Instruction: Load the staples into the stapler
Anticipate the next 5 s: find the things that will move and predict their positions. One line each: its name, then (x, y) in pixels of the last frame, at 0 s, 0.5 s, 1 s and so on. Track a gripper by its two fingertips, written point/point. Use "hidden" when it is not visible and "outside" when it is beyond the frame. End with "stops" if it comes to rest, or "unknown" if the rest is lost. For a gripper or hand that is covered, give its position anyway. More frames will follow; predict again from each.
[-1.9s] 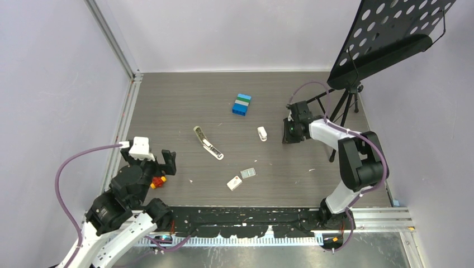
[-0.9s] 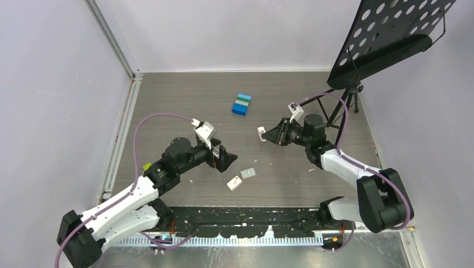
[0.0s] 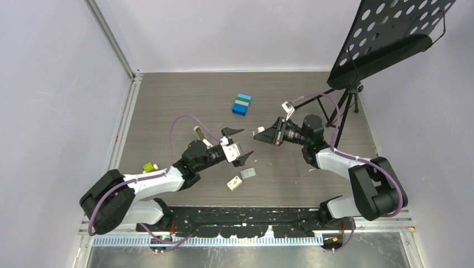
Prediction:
strip of staples: (253, 134) (250, 140) (250, 141) (250, 141) (250, 141) hidden (226, 168) hidden hidden hidden hidden
robot's left gripper: (244, 130)/(253, 150) (250, 131)/(256, 149) (250, 136)/(254, 150) (251, 138)/(254, 147) (250, 139)/(252, 146) (241, 138)/(244, 144) (221, 155)/(227, 160) (212, 174)/(220, 179) (217, 180)/(227, 183) (226, 181)/(236, 183) (235, 187)/(246, 190)
robot's right gripper: (254, 137)/(255, 137) (251, 143)/(251, 143) (251, 144)/(251, 144) (251, 144)/(251, 144) (251, 144)/(251, 143) (251, 144)/(252, 144) (253, 147)/(256, 146) (254, 148)/(257, 147) (252, 152)/(256, 151) stops

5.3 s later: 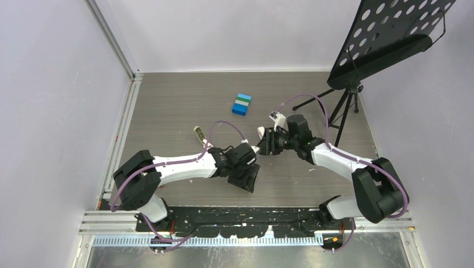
strip of staples: hidden hidden hidden hidden hidden hidden hidden (233, 164) (236, 158) (241, 157) (243, 157)
robot's left gripper: (242, 185)/(252, 189) (228, 178)/(237, 182) (225, 179)/(233, 183) (225, 180)/(231, 184) (225, 180)/(229, 183) (225, 179)/(228, 181) (224, 177)/(226, 177) (228, 169)/(230, 169) (234, 158)/(236, 159) (239, 159)/(241, 160) (241, 157)/(243, 159)
robot's right gripper: (253, 152)/(257, 151) (253, 152)/(257, 151) (253, 151)/(257, 150) (253, 151)/(258, 150) (253, 152)/(258, 150) (253, 152)/(258, 150) (252, 150)/(256, 149) (244, 150)/(247, 149) (242, 154)/(244, 151) stops

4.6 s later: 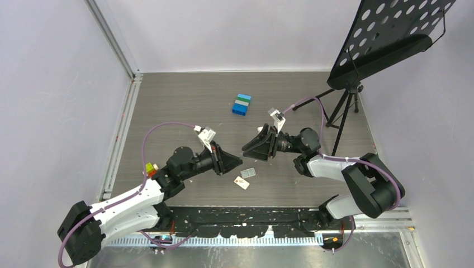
robot's left gripper: (240, 159)/(242, 160) (242, 157)/(243, 159) (243, 156)/(244, 158) (239, 157)/(243, 160) (202, 147)/(216, 151) (170, 146)/(192, 151) (158, 146)/(182, 150) (151, 146)/(176, 147) stops
robot's right gripper: (243, 153)/(242, 148) (243, 154)/(242, 149) (243, 153)/(242, 151) (242, 153)/(242, 151) (240, 149)/(240, 147) (234, 150)/(236, 148) (221, 151)/(223, 149) (215, 149)/(217, 147) stops

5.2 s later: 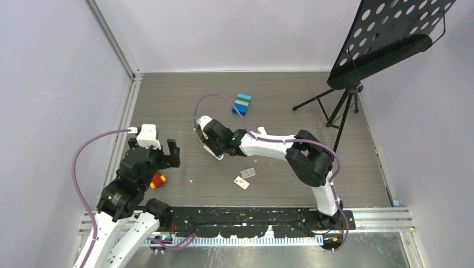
robot's left gripper: (154, 147)/(178, 147) (154, 147)/(179, 147) (154, 146)/(179, 147) (155, 146)/(179, 147) (155, 146)/(179, 147) (155, 146)/(179, 147) (155, 146)/(179, 147) (155, 146)/(179, 147) (157, 146)/(181, 147) (163, 148)/(186, 148) (174, 139)/(196, 136)
robot's right gripper: (213, 149)/(215, 147) (213, 149)/(214, 147) (213, 149)/(214, 147) (213, 149)/(214, 147) (213, 149)/(215, 147) (214, 150)/(215, 148) (214, 151)/(217, 148) (215, 155)/(221, 149) stops

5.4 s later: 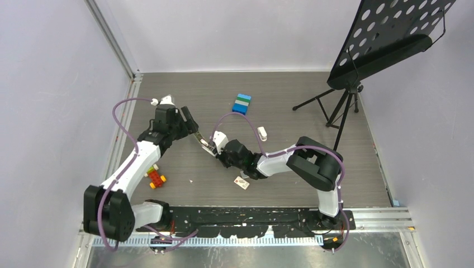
olive and white stapler: (207, 144) (207, 144) (209, 146) (212, 150) (215, 152) (213, 152) (213, 152) (213, 152) (213, 152) (218, 148) (246, 135)
robot's left gripper: (182, 132)/(197, 125) (194, 131)/(200, 128) (200, 139)/(206, 138) (214, 149)/(218, 147) (208, 150)/(216, 147) (171, 139)/(193, 137) (162, 144)/(186, 146) (159, 144)/(184, 147) stops
robot's right gripper: (217, 155)/(219, 152) (217, 155)/(219, 153) (217, 156)/(219, 153) (217, 156)/(219, 154) (219, 159)/(225, 151) (219, 156)/(227, 145) (212, 152)/(219, 142) (217, 156)/(220, 150) (218, 157)/(221, 152) (220, 153)/(224, 148) (248, 139)/(253, 136)

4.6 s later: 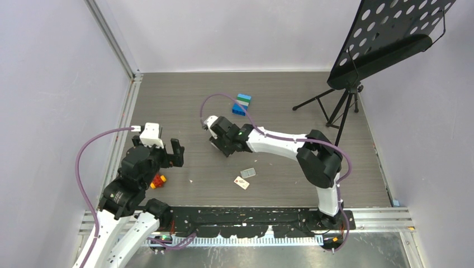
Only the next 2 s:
olive and white stapler: (219, 147) (250, 133) stops
robot's right gripper: (225, 150)/(229, 145) (252, 138)/(257, 135) (251, 140)/(260, 135) (264, 141)/(280, 136) (299, 141)/(321, 145)

